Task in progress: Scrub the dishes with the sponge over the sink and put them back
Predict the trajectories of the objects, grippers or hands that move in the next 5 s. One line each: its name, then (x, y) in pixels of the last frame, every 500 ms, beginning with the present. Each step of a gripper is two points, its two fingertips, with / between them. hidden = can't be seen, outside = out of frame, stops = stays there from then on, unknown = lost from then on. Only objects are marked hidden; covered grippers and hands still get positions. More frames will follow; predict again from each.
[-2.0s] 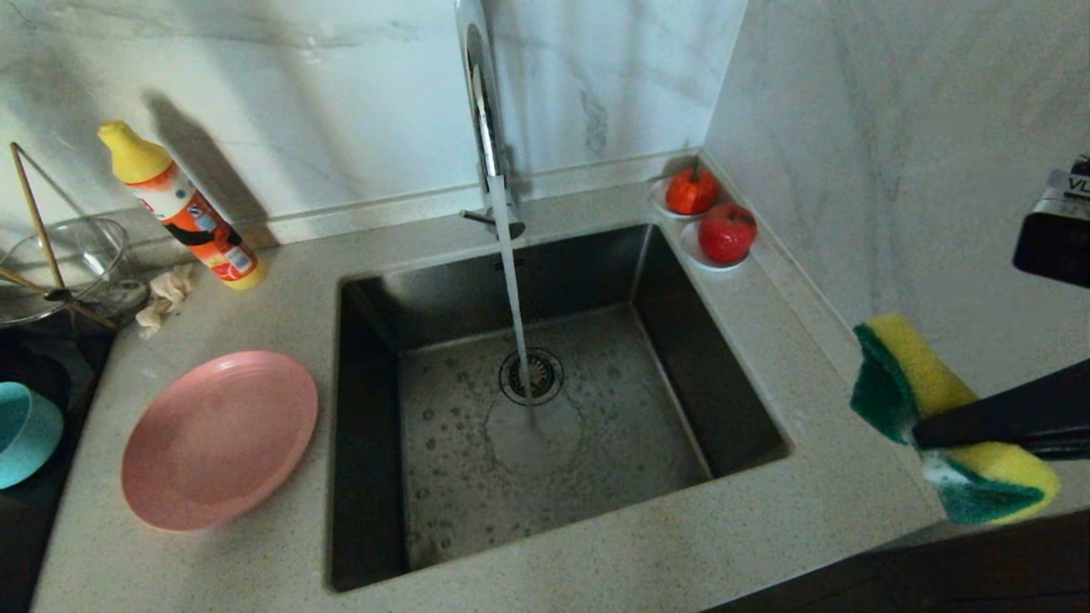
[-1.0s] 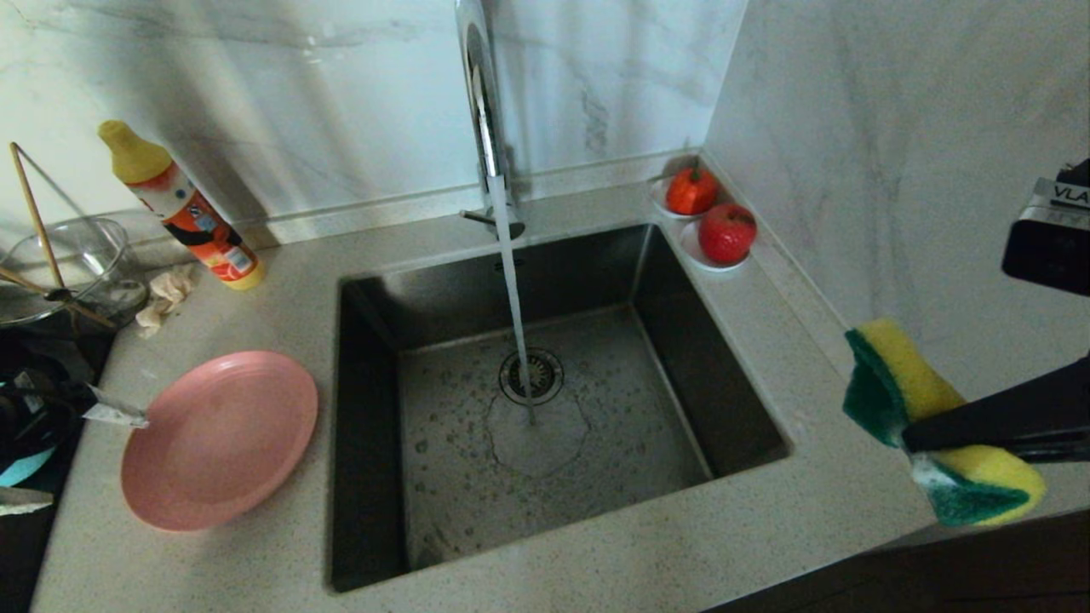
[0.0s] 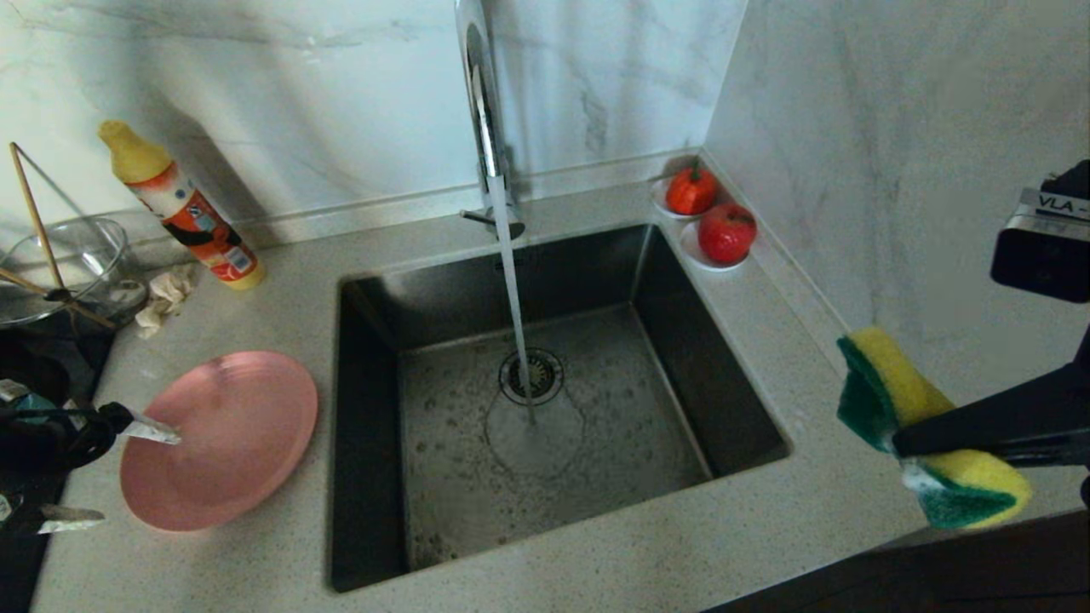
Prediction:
pink plate: (220, 439) (220, 439) (220, 439) (220, 439) (220, 439) (220, 439) (229, 432) (244, 421) (222, 376) (218, 380) (215, 384)
yellow and green sponge: (921, 434) (919, 438) (917, 441) (914, 442) (914, 441) (913, 443) (916, 446) (920, 447) (923, 454) stops
robot's left gripper: (89, 519)/(169, 436) (111, 502)/(169, 416) (123, 496)/(172, 410) (118, 497)/(162, 410) (129, 493)/(165, 405) (135, 490)/(168, 403) (136, 489)/(168, 402) (147, 464)/(160, 428) (152, 446)/(153, 444) (146, 446)/(147, 445) (130, 470)/(148, 437)

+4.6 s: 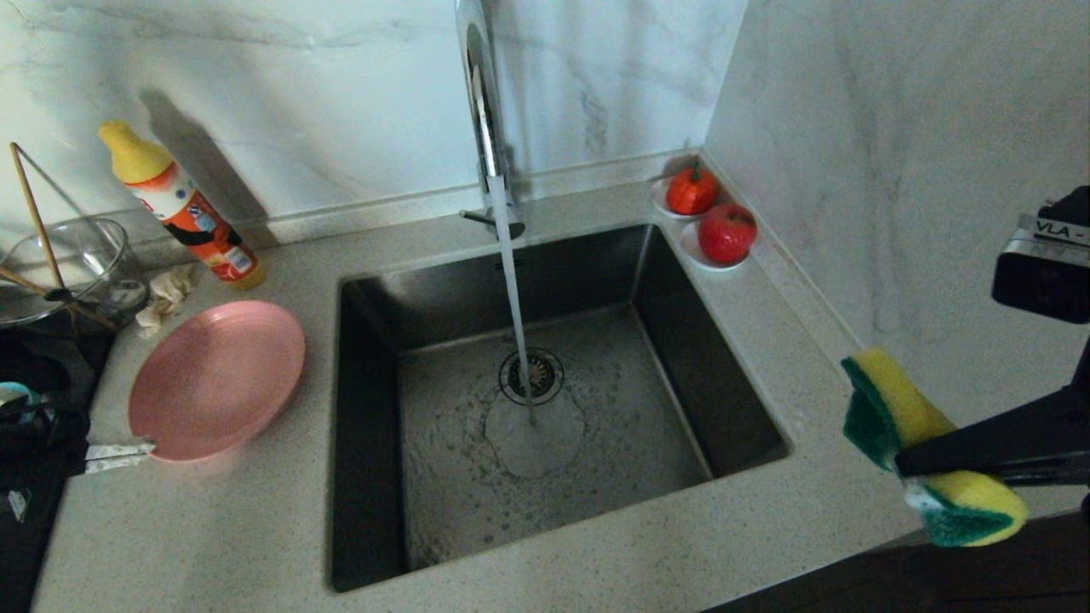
yellow and green sponge: (923, 455) (925, 456) (928, 458) (931, 460) (940, 463) (935, 466) (935, 470) (936, 477) stops
robot's left gripper: (143, 452)/(144, 450) (126, 471)/(149, 429) (118, 473)/(152, 404) (123, 460)/(174, 386) (124, 455)/(189, 382) (125, 460)/(194, 389) (132, 458)/(207, 389) (128, 456)/(212, 388) (113, 452)/(201, 386) stops
robot's right gripper: (920, 474)/(920, 476) (923, 468)/(923, 471) (927, 473)/(927, 475) (928, 481)/(928, 483) (938, 485)/(938, 487) (933, 487)/(933, 489) (932, 490)/(933, 492) (934, 499)/(935, 501) stops

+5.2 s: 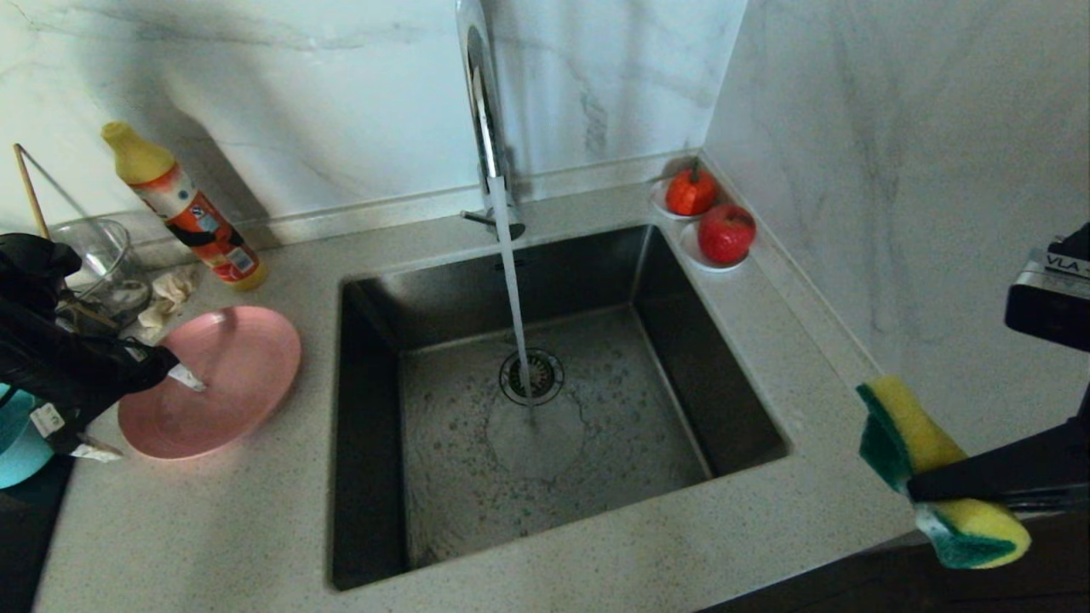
pink plate: (209, 381) (209, 381) (209, 381) (209, 381) (209, 381) (211, 368) (213, 352) (229, 336) (281, 324) (384, 326) (448, 336)
robot's left gripper: (110, 457)/(197, 391) (108, 454)/(195, 388) (95, 448)/(181, 380) (85, 450)/(172, 381) (89, 458)/(176, 388) (117, 435)/(153, 406) (130, 417)/(138, 411) (144, 379)/(146, 378) (191, 369)/(192, 368) (299, 364)/(300, 363) (372, 368)/(373, 367)

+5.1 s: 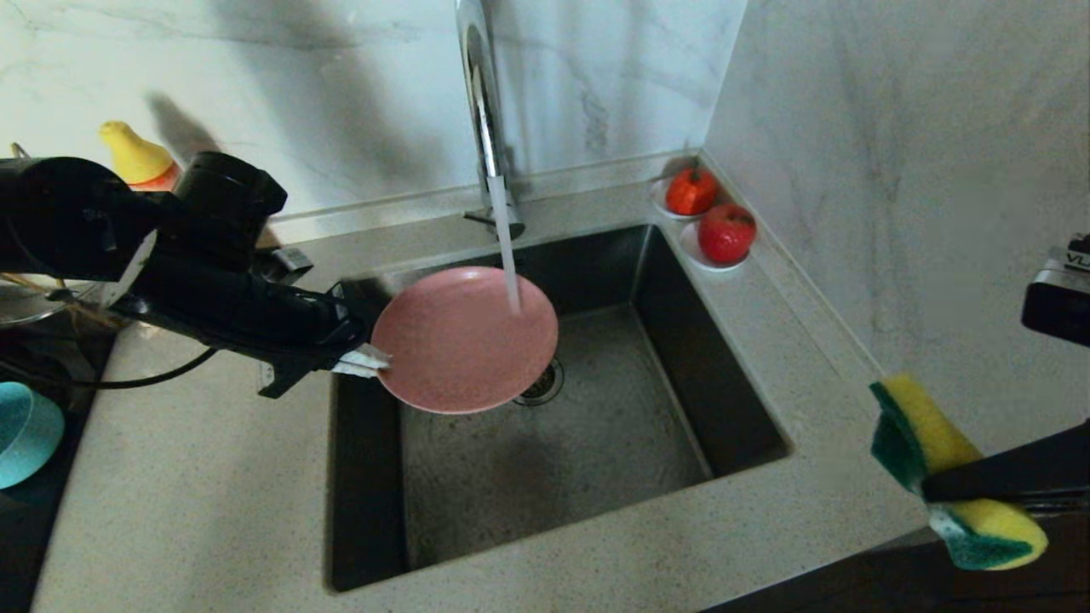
pink plate: (465, 339) (503, 360) (514, 371) (477, 373) (416, 345) (373, 313) (366, 297) (382, 354) (411, 404) (417, 412) (422, 421)
yellow and green sponge: (947, 479) (952, 486) (950, 493) (949, 505) (950, 533) (956, 559) (958, 578) (963, 590) (885, 593) (676, 596) (467, 598)
robot's left gripper: (383, 367)/(384, 367) (425, 381)/(427, 381) (439, 388)/(440, 387) (400, 384)/(401, 383) (311, 343)/(312, 343) (277, 305)/(279, 305) (255, 258)/(257, 258) (258, 340)/(259, 341) (258, 374)/(260, 374) (263, 391)/(265, 391) (276, 379)/(277, 379)
robot's right gripper: (945, 501)/(945, 503) (953, 509)/(953, 511) (950, 515)/(950, 517) (950, 528)/(950, 530) (951, 560)/(951, 562) (960, 590)/(960, 591) (971, 611)/outside outside outside outside outside

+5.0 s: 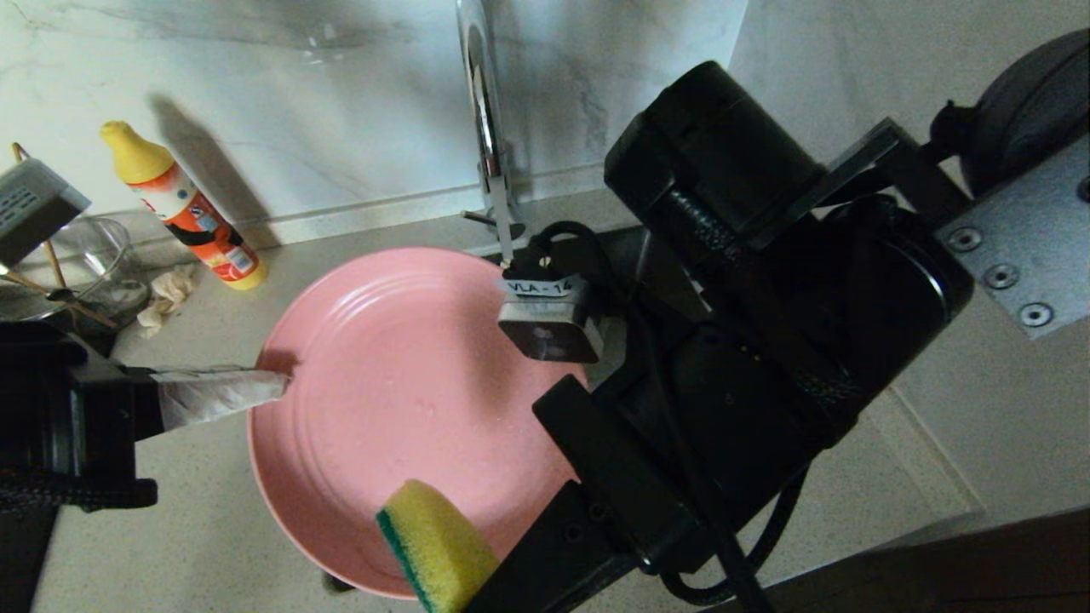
pink plate: (422, 421) (449, 436) (465, 455) (476, 444) (493, 435) (497, 434) (497, 457) (496, 464) (494, 462) (496, 464) (472, 499)
yellow and green sponge: (467, 598) (450, 606) (457, 603) (473, 608) (442, 611) (432, 611) (445, 611) (464, 591) (483, 561) (497, 554) (521, 540)
robot's left gripper: (276, 379)/(277, 379) (310, 388)/(311, 388) (332, 407)/(333, 408) (356, 394)/(358, 394) (372, 383)/(373, 384) (379, 382)/(380, 383) (369, 394)/(370, 395) (363, 410)/(364, 411) (358, 411)/(359, 412) (360, 425)/(362, 425) (357, 424)/(358, 425)
robot's right gripper: outside outside outside outside outside outside outside outside (466, 586)/(469, 586) (478, 579)/(482, 579) (502, 575)/(506, 575)

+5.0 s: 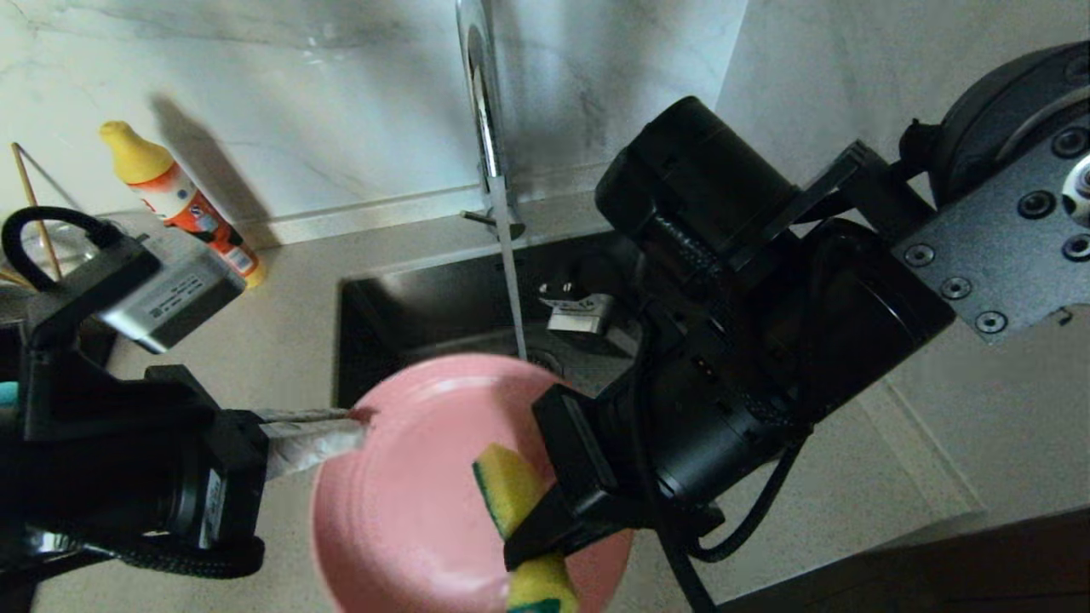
pink plate: (472, 499) (446, 501) (445, 493) (447, 486) (451, 501) (444, 502) (437, 503) (430, 502) (425, 504) (424, 513) (429, 521)
yellow and green sponge: (521, 540) (515, 545) (493, 542) (471, 540) (460, 543) (463, 540) (466, 538) (490, 506) (512, 470) (502, 465) (465, 489)
robot's left gripper: (357, 424)/(358, 425) (357, 405)/(358, 406) (361, 402)/(363, 403) (371, 386)/(372, 387) (376, 400)/(377, 402) (377, 413)/(378, 415) (368, 399)/(369, 401) (355, 401)/(356, 402) (349, 408)/(350, 410) (353, 424)/(355, 425) (354, 429)/(355, 431)
robot's right gripper: (502, 575)/(506, 575) (496, 575)/(499, 575) (461, 579)/(464, 578) (451, 571)/(454, 571) (438, 575)/(441, 575) (417, 609)/(422, 609) (433, 586)/(436, 586) (472, 533)/(475, 533) (496, 490)/(499, 491) (480, 462)/(482, 462) (433, 516)/(436, 516)

